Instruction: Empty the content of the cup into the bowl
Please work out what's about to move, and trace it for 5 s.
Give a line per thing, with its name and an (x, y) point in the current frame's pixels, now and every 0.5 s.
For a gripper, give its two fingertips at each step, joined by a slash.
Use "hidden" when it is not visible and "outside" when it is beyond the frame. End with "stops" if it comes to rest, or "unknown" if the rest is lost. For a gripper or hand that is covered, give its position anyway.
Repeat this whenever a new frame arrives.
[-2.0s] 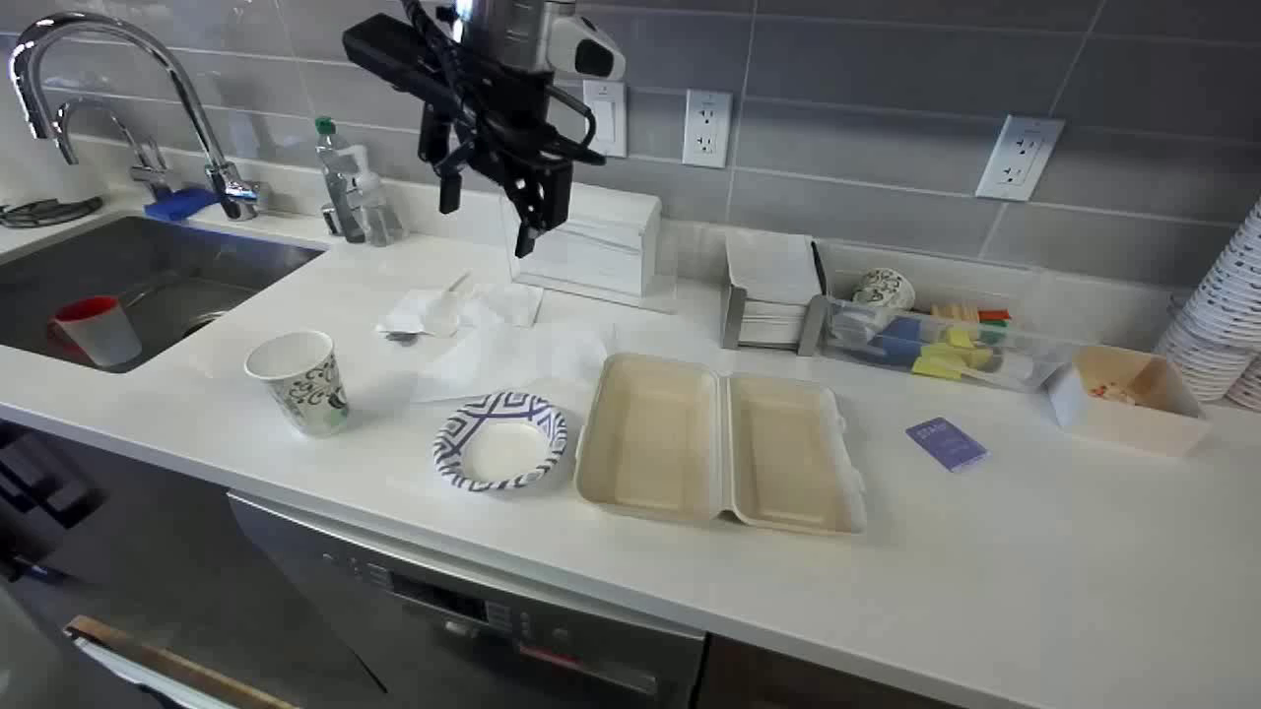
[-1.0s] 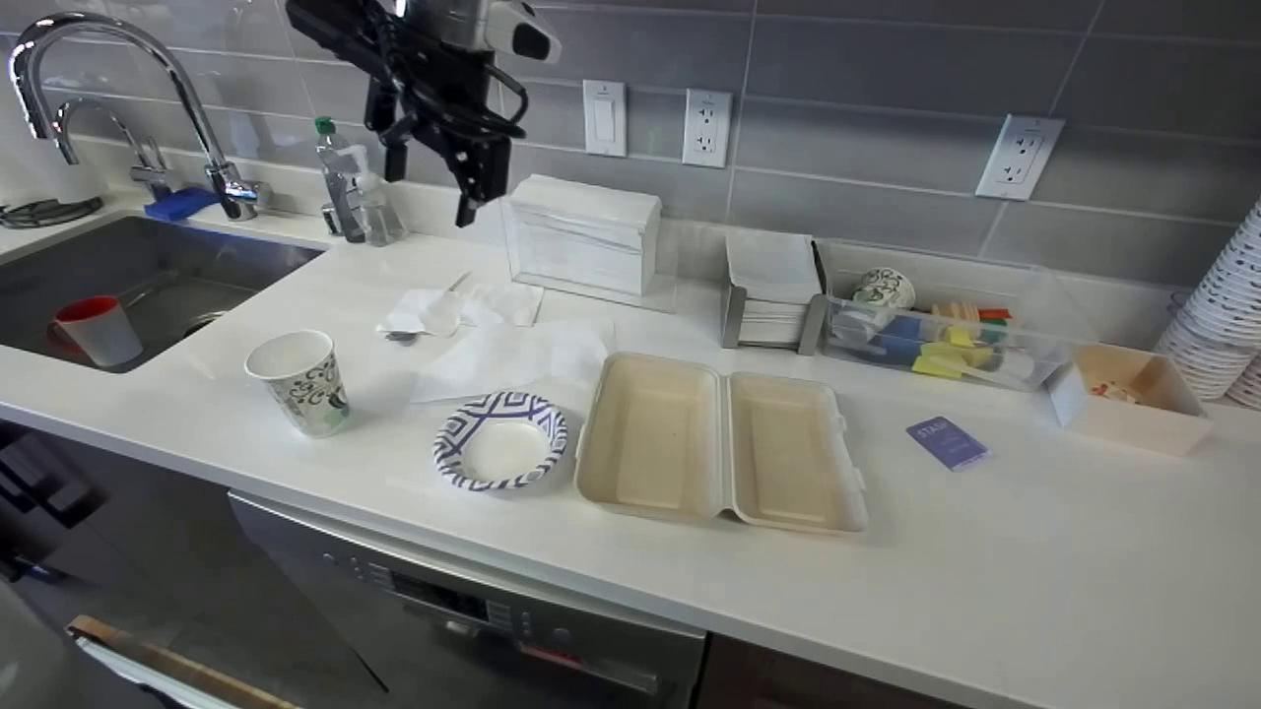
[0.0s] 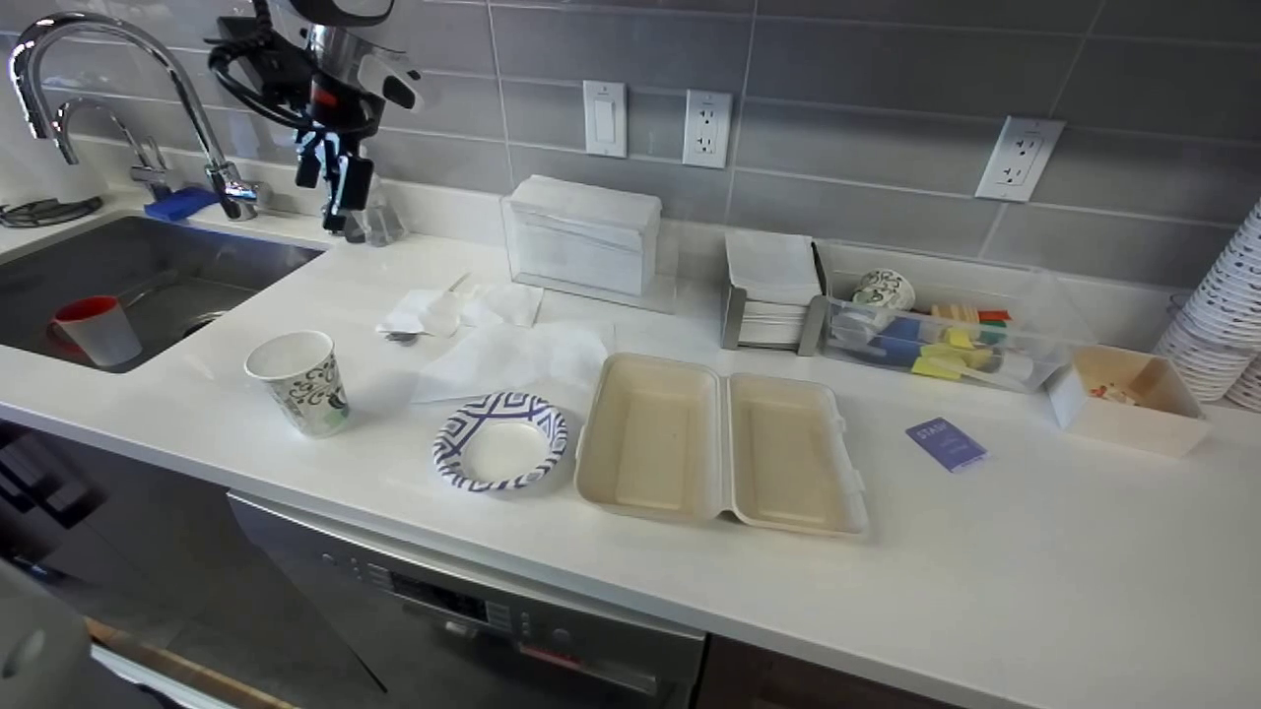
patterned paper cup: (299, 382) (299, 382) (299, 382) (299, 382) (299, 382) (297, 380) (287, 368) (277, 356) (257, 347) (252, 343) (291, 337)
gripper: (334, 230)/(308, 191) (313, 245)/(298, 209) (281, 299)/(285, 266) (271, 328)/(281, 296) (276, 338)/(289, 307) (303, 352)/(310, 326) (324, 353)/(325, 344) (297, 339)/(297, 337) (261, 324)/(262, 322) (259, 322)/(259, 321) (299, 315)/(300, 313)

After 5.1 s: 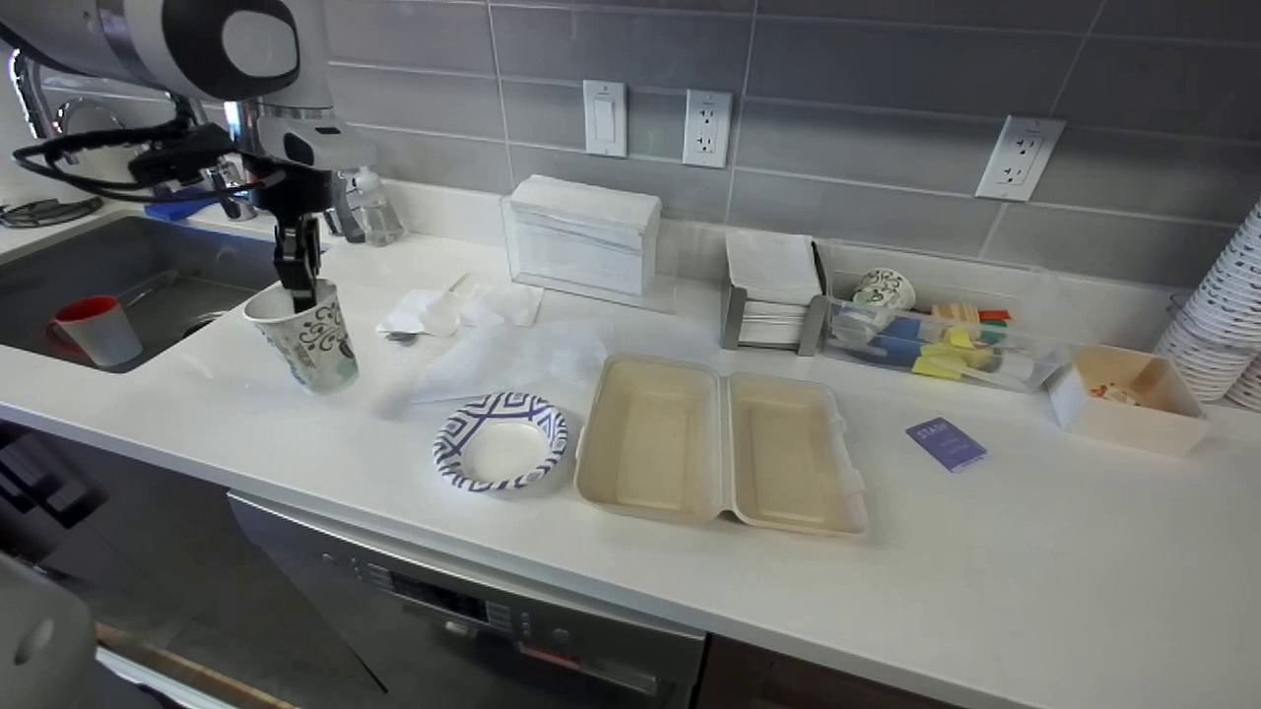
patterned paper cup: (303, 335) (322, 336) (344, 339) (371, 343) (398, 347) (411, 347) (446, 345) (491, 336) (498, 342) (488, 356) (485, 371)
gripper: (310, 314)/(311, 312) (331, 314)/(332, 311) (358, 303)/(361, 300) (391, 329)/(395, 326) (430, 321)/(435, 319) (445, 321)/(450, 318) (480, 322)/(485, 319) (529, 309)/(535, 307) (530, 321)/(535, 319) (522, 338)/(527, 337) (521, 359)/(526, 358)

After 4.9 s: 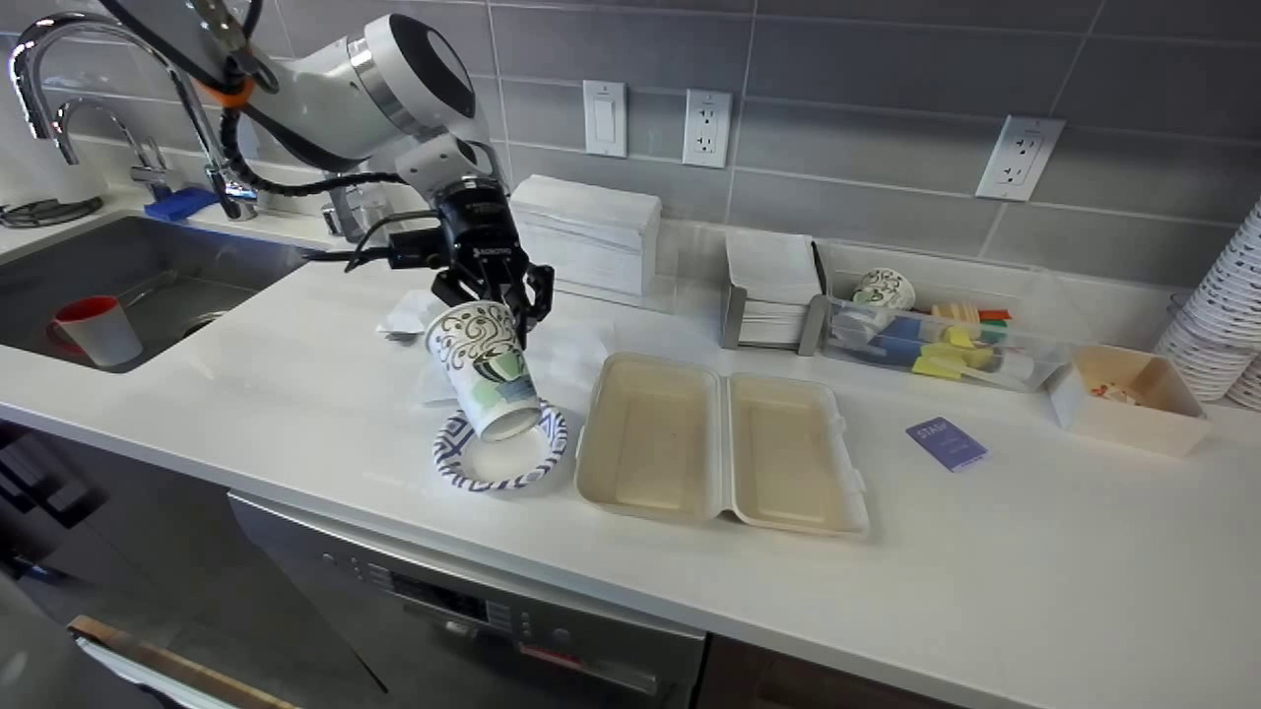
gripper: (521, 354)/(526, 353) (524, 367)/(530, 366) (534, 374)/(540, 374) (541, 361)/(547, 360) (538, 361)/(543, 361) (538, 374)/(544, 374) (539, 373)/(545, 373) (532, 369)/(538, 369) (530, 368)/(536, 369) (523, 365)/(529, 365) (516, 349)/(522, 348)

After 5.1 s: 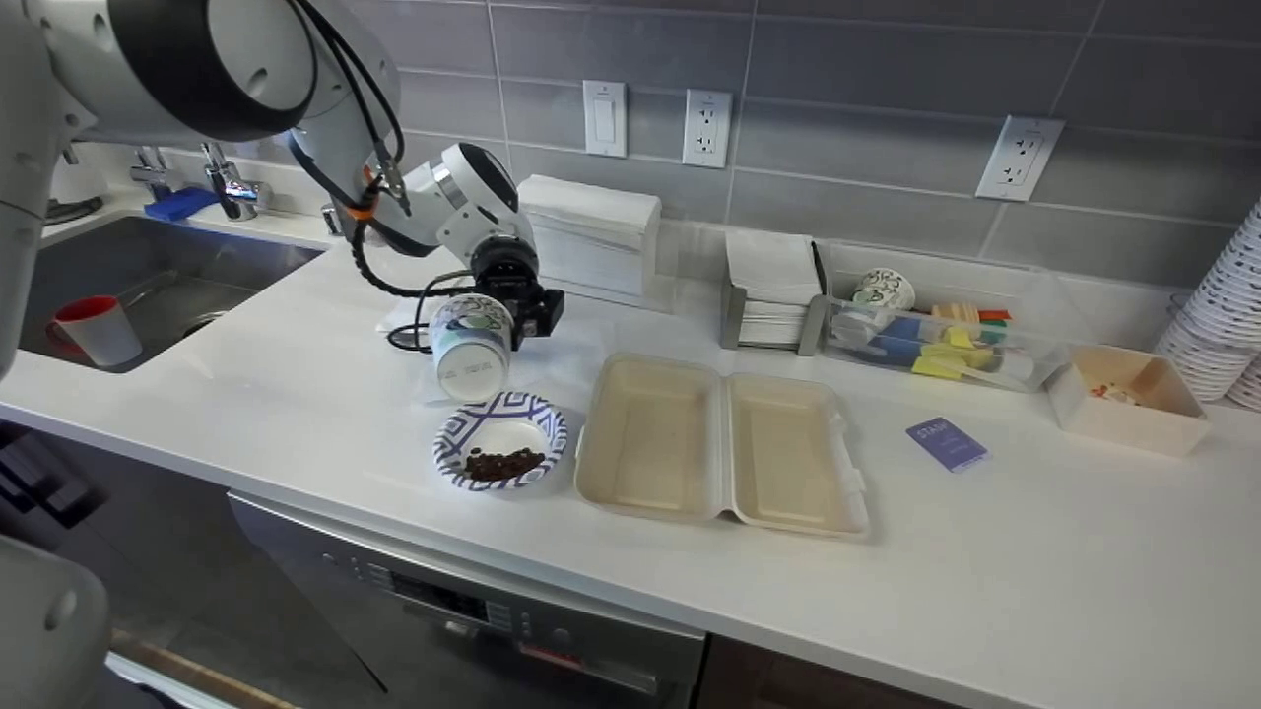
patterned paper cup: (473, 347) (460, 334) (464, 324) (499, 324) (535, 319) (532, 296) (524, 279) (502, 272) (478, 268) (447, 275) (407, 287)
gripper: (513, 344)/(519, 343) (498, 322)/(503, 320) (492, 305)/(496, 302) (519, 301)/(522, 298) (544, 293)/(546, 289) (537, 263)/(537, 260) (511, 267)/(510, 265) (485, 263)/(483, 263) (454, 270)/(451, 270) (425, 270)/(421, 270) (380, 282)/(376, 280)

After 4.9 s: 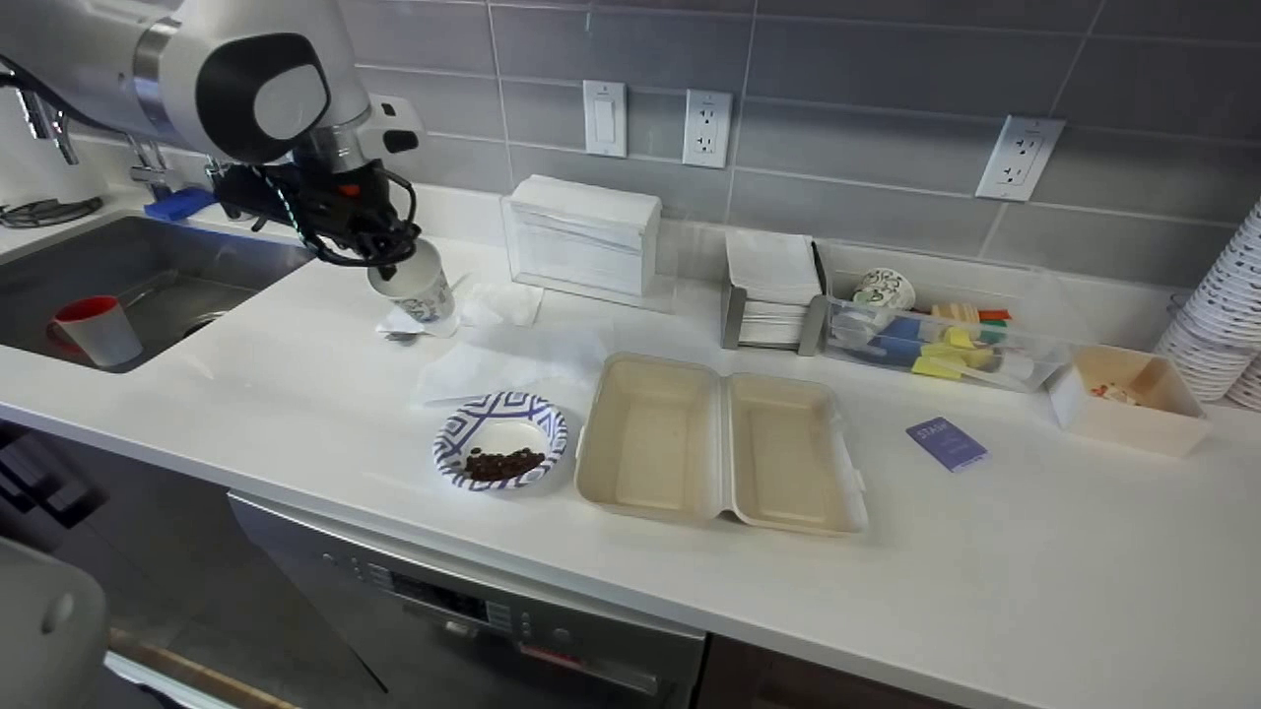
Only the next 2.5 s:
patterned paper cup: (412, 282) (393, 302) (392, 317) (393, 331) stops
gripper: (390, 276)/(385, 274) (369, 293)/(365, 291) (371, 309)/(367, 307) (370, 321)/(366, 320) (372, 327)/(335, 317) (366, 291)/(303, 286)

